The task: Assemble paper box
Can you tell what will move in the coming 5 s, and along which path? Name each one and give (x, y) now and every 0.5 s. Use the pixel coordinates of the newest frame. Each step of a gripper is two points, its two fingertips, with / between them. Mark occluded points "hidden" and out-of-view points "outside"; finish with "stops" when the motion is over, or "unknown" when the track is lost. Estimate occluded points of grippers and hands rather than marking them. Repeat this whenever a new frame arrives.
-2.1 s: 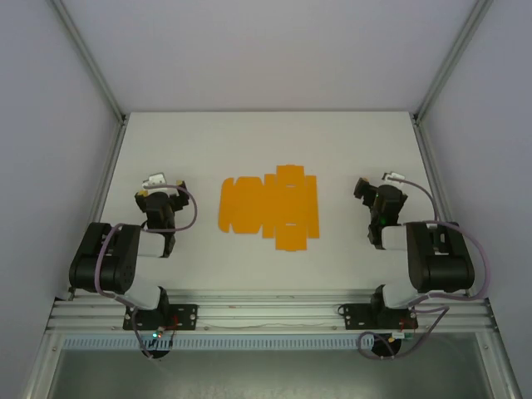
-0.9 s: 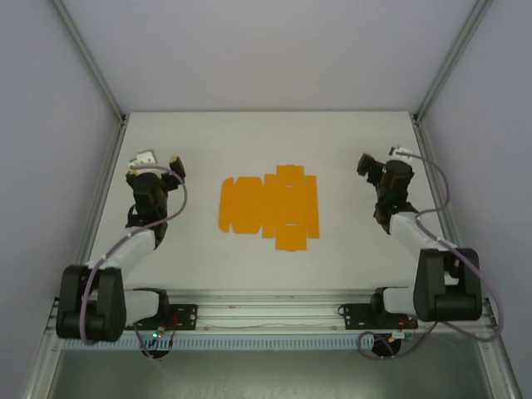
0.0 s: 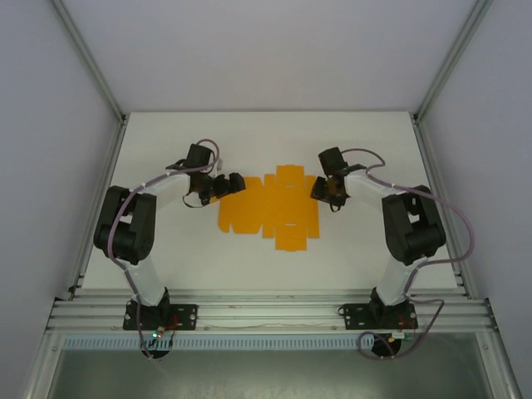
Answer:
orange paper box blank: (270, 206) (270, 206) (273, 205) (277, 204) (282, 202) (270, 163) (261, 144) (261, 143) (265, 155) (270, 178) (272, 210)
robot's left gripper: (224, 195)/(245, 187) (222, 203)/(245, 196) (231, 200)/(248, 190) (249, 178)/(258, 174) (253, 188)/(260, 187) (250, 170)/(251, 170) (231, 163)/(231, 163) (226, 167)/(227, 167) (225, 166)/(226, 166) (210, 178)/(225, 173) (185, 201)/(209, 190)
robot's right gripper: (311, 195)/(323, 196) (306, 201)/(318, 202) (308, 203)/(316, 204) (309, 203)/(317, 204) (308, 202)/(317, 203) (302, 179)/(327, 182) (315, 149)/(325, 147) (313, 148)/(316, 146) (315, 147)/(315, 147) (304, 159)/(304, 159) (299, 188)/(299, 188)

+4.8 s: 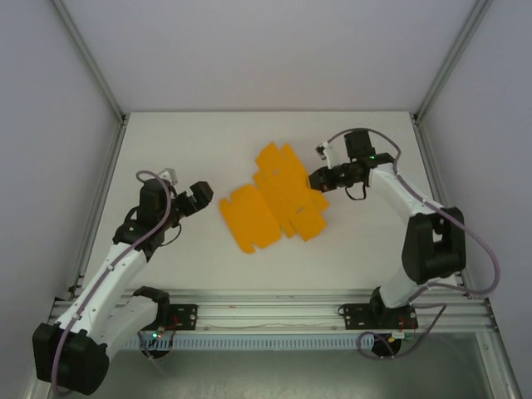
orange paper box blank: (274, 200) (269, 229) (269, 214) (268, 212) (267, 209) (266, 210) (265, 207) (263, 204) (263, 204) (262, 208) (261, 208)
robot's left gripper: (187, 198)/(210, 188) (198, 189)/(221, 179) (231, 158)/(251, 150) (247, 169)/(265, 164) (260, 174)/(272, 169) (266, 176)/(272, 173) (216, 181)/(240, 176) (199, 201)/(221, 194) (210, 196)/(229, 192) (221, 192)/(236, 190) (235, 195)/(248, 197)
robot's right gripper: (304, 181)/(304, 181) (282, 192)/(282, 192) (277, 178)/(277, 178) (278, 176)/(278, 176) (277, 174)/(277, 174) (274, 172)/(274, 172) (280, 175)/(280, 175) (282, 172)/(282, 172) (283, 170)/(283, 170) (280, 176)/(280, 176) (277, 174)/(277, 174)

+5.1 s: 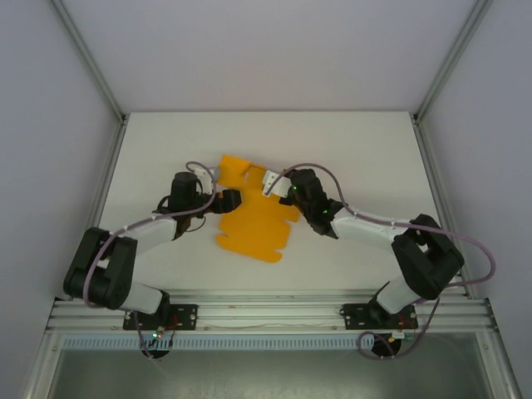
orange paper box blank: (261, 208) (259, 205) (259, 200) (261, 200) (264, 202) (265, 210) (264, 211) (262, 214) (270, 221) stops
robot's left gripper: (229, 193)/(244, 194) (206, 198)/(221, 196) (227, 197)/(238, 198) (241, 196)/(245, 197) (245, 199)/(245, 199) (245, 209)/(246, 208) (245, 203)/(246, 203) (244, 204)/(249, 203) (220, 205)/(242, 205) (206, 162)/(229, 170) (223, 171)/(234, 183)
robot's right gripper: (277, 174)/(277, 174) (277, 174)/(277, 174) (277, 172)/(277, 172) (276, 172)/(276, 172) (276, 176)/(276, 176) (270, 189)/(270, 189) (271, 192)/(271, 192) (271, 195)/(271, 195) (274, 190)/(274, 190) (272, 189)/(272, 189) (271, 187)/(271, 187)

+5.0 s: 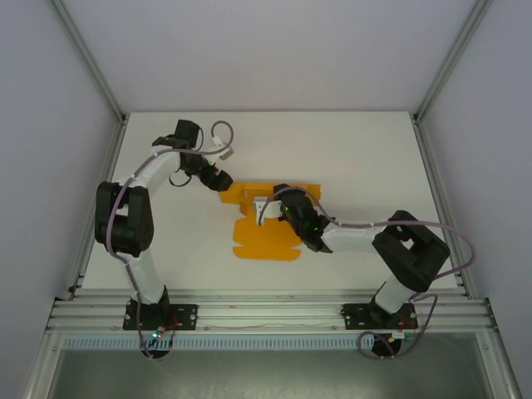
orange paper box blank: (269, 217) (271, 216) (274, 210) (273, 214) (272, 219) (272, 217) (272, 209) (273, 204) (276, 204) stops
robot's left gripper: (222, 170)/(234, 183) (233, 186)/(233, 186) (239, 183)/(239, 183) (248, 195)/(248, 195) (247, 199)/(252, 200) (230, 187)/(256, 194) (187, 165)/(214, 161) (209, 167)/(230, 165) (228, 173)/(239, 174) (247, 182)/(254, 184) (249, 182)/(256, 185)
robot's right gripper: (271, 187)/(271, 187) (272, 187)/(272, 187) (273, 183)/(273, 183) (271, 188)/(271, 188) (275, 193)/(275, 193) (275, 195)/(275, 195) (276, 184)/(276, 184) (274, 177)/(274, 177) (275, 174)/(275, 174) (274, 177)/(274, 177) (279, 180)/(279, 180)

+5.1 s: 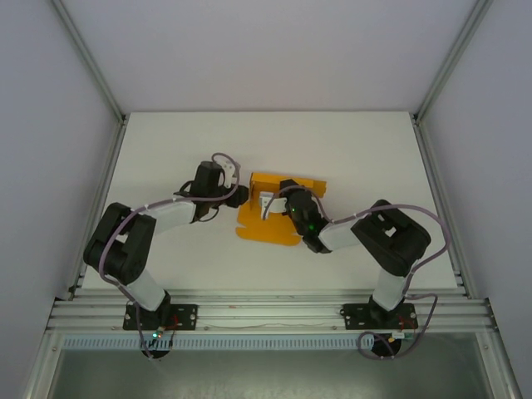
robot's left gripper: (243, 189)/(251, 191) (242, 200)/(252, 203) (248, 194)/(262, 201) (249, 195)/(261, 203) (242, 194)/(257, 203) (243, 194)/(257, 203) (248, 189)/(262, 197) (256, 186)/(267, 194) (259, 185)/(263, 188) (258, 186)/(266, 191) (250, 186)/(260, 192)

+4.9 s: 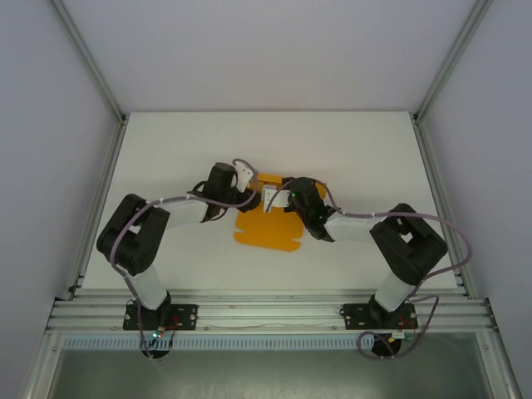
orange paper box blank: (277, 210) (277, 211) (279, 208) (278, 208) (277, 207) (279, 204) stops
robot's left gripper: (253, 188)/(263, 195) (254, 190)/(263, 197) (245, 185)/(255, 193) (246, 185)/(256, 192) (252, 186)/(262, 194) (261, 185)/(268, 190) (266, 179)/(268, 180) (264, 180)/(266, 181) (263, 174)/(272, 177) (267, 172)/(269, 173) (259, 174)/(267, 176)

